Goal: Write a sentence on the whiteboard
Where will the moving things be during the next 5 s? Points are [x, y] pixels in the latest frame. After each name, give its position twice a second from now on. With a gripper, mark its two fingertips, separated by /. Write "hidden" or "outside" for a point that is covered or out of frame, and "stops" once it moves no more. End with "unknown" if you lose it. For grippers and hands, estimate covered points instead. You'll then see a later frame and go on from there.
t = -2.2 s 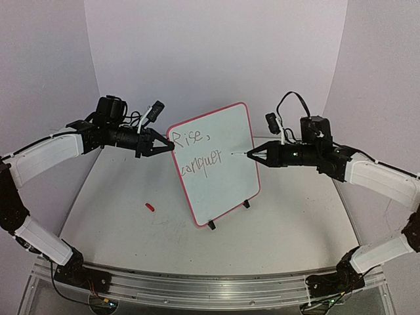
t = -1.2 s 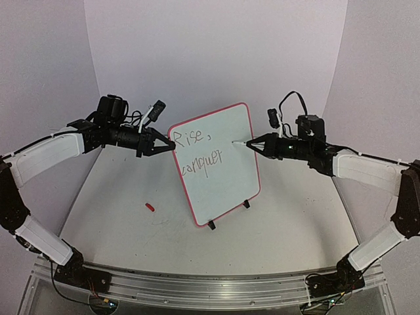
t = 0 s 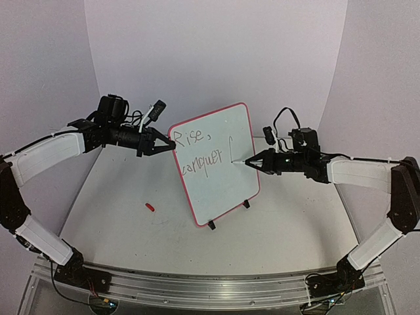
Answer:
white marker: [247, 162] [247, 152] [247, 148] [247, 148] [244, 149] [242, 150] [248, 149] stops
right gripper: [245, 163]/[245, 161] [244, 154]/[244, 151] [244, 150]/[244, 147] [244, 149]/[244, 146] [241, 150]/[241, 147] [239, 150]/[239, 148] [245, 150]/[245, 148] stops

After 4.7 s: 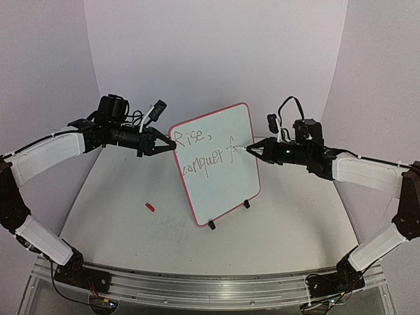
white marker: [249, 149] [249, 154] [253, 150] [252, 150] [253, 146] [252, 151] [252, 150] [252, 146] [253, 154] [259, 144] [262, 140]
right gripper: [246, 150]/[246, 148] [246, 155]/[246, 152] [250, 151]/[250, 148] [250, 151]/[250, 148] [251, 147]/[251, 144] [250, 152]/[250, 149] [250, 151]/[250, 148] [250, 147]/[250, 145] [251, 155]/[251, 152] [257, 145]/[257, 142] [260, 142]/[261, 139]

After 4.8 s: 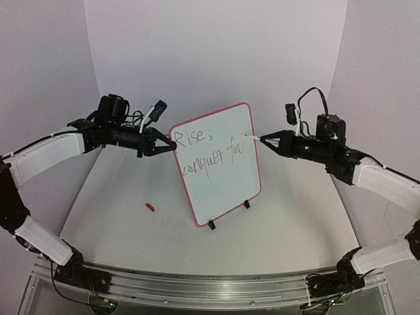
white marker: [262, 138] [263, 143] [265, 148] [262, 148] [257, 146] [257, 145] [257, 146] [258, 147] [259, 148] [261, 145] [264, 142]
right gripper: [260, 140]/[261, 137] [261, 144]/[262, 142] [263, 149]/[263, 146] [259, 149]/[259, 146] [255, 147]/[255, 144] [255, 146]/[255, 144] [255, 147]/[255, 144] [256, 148]/[256, 145] [257, 148]/[257, 146] [259, 146]/[259, 143] [261, 144]/[261, 141]

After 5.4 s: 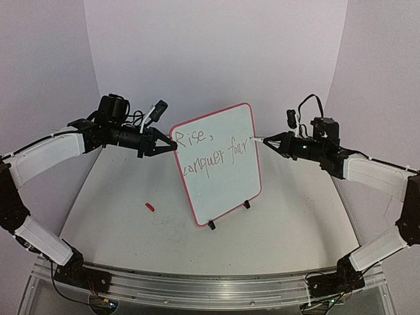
white marker: [265, 140] [263, 144] [262, 148] [263, 148] [264, 150] [263, 151] [268, 149] [269, 151] [268, 151] [271, 148] [279, 142]
left gripper: [177, 146]/[176, 144] [177, 146]/[176, 144] [177, 146]/[176, 144] [177, 146]/[176, 144] [177, 146]/[176, 144] [178, 146]/[177, 144] [178, 147]/[177, 144] [178, 147]/[177, 144] [178, 147]/[177, 144] [176, 152]/[174, 148] [168, 165]/[167, 160]
right gripper: [262, 142]/[263, 139] [261, 145]/[261, 142] [259, 149]/[259, 146] [261, 149]/[261, 146] [261, 151]/[261, 149] [261, 152]/[261, 149] [266, 151]/[266, 148] [266, 152]/[266, 150] [265, 152]/[265, 150] [268, 150]/[268, 147] [276, 143]/[276, 141]

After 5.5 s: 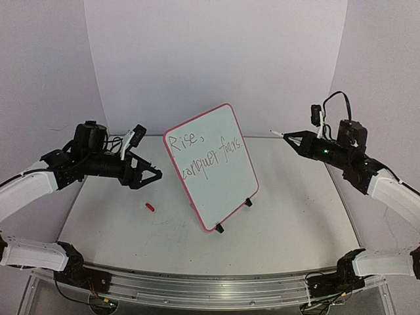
white marker: [286, 136] [287, 143] [287, 146] [287, 155] [287, 162] [285, 168] [284, 171] [284, 171] [284, 171] [284, 172] [279, 182]
red marker cap: [150, 207] [150, 207] [150, 207] [148, 208] [147, 214] [142, 230] [141, 232] [143, 233] [144, 234] [147, 234] [145, 226]
left gripper: [161, 177]/[161, 171] [163, 188]/[163, 184] [168, 193]/[167, 190] [168, 201]/[168, 198] [166, 209]/[166, 206] [160, 225]/[160, 222] [154, 229]/[154, 226] [156, 240]/[156, 236] [148, 240]/[149, 236] [146, 240]/[148, 236] [144, 232]/[146, 228]
right gripper: [283, 137]/[283, 135] [284, 144]/[285, 140] [284, 146]/[285, 144] [285, 156]/[285, 153] [284, 163]/[285, 161] [282, 169]/[282, 166] [282, 171]/[282, 169] [281, 172]/[282, 169] [281, 172]/[281, 169] [281, 174]/[281, 171] [276, 184]/[276, 180]

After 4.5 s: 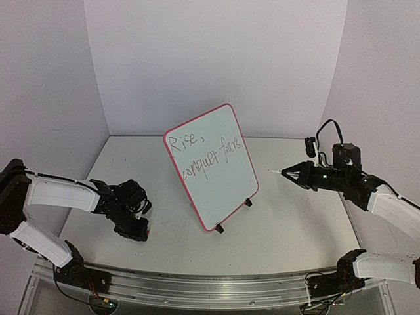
white marker: [283, 173] [279, 183] [261, 198] [232, 213] [221, 220] [219, 224] stops
red marker cap: [147, 234] [145, 225] [154, 203] [178, 231] [193, 239] [196, 236] [196, 238] stops
left gripper: [146, 240]/[148, 236] [144, 231]/[146, 228] [154, 210]/[153, 206] [175, 238]/[175, 233] [189, 246]/[190, 241] stops
right gripper: [281, 174]/[281, 171] [276, 184]/[276, 181] [259, 201]/[258, 197] [232, 216]/[230, 212] [221, 223]/[219, 219] [219, 226]/[217, 222] stops

